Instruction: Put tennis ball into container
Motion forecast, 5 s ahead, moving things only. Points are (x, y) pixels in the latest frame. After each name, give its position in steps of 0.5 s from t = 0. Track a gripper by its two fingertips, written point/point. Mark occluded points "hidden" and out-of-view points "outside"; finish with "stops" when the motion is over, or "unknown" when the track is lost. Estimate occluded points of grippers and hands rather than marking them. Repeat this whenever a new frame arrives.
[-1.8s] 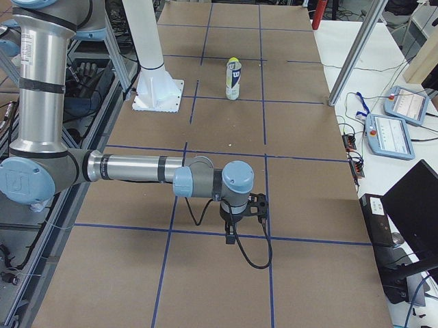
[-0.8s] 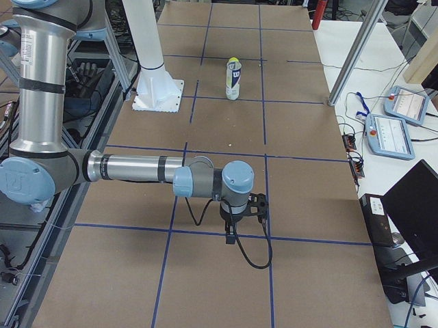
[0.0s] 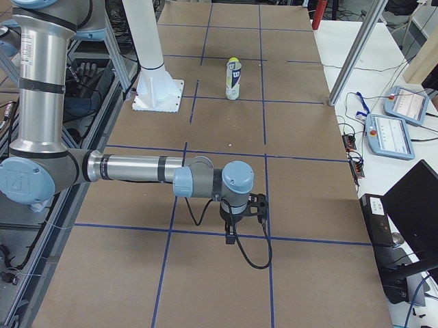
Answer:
yellow tennis ball: (233, 63) (233, 63) (233, 63) (233, 63) (233, 63) (233, 63) (233, 63) (233, 63) (234, 59) (235, 52) (237, 45)
right gripper: outside outside (244, 21)/(244, 18) (243, 27)/(243, 24) (240, 47)/(239, 43) (238, 61)/(236, 56) (236, 63)/(235, 58) (235, 65)/(233, 61) (235, 62)/(233, 58) (236, 56)/(235, 51) (237, 50)/(236, 45)

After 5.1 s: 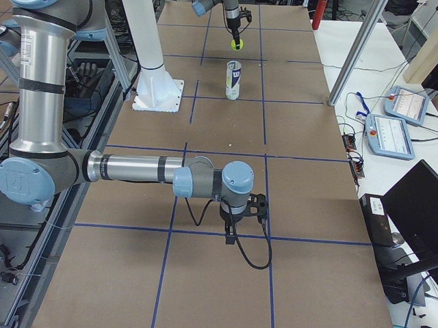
yellow tennis ball: (237, 44) (237, 40) (237, 37) (236, 44) (235, 51) (233, 59) (234, 66) (234, 68) stops
right gripper: (237, 49)/(236, 44) (239, 44)/(236, 40) (239, 41)/(235, 37) (238, 48)/(234, 44) (237, 55)/(233, 51) (236, 62)/(231, 57) (237, 62)/(231, 55) (243, 51)/(239, 45) (249, 39)/(247, 35) (252, 33)/(251, 29) outside

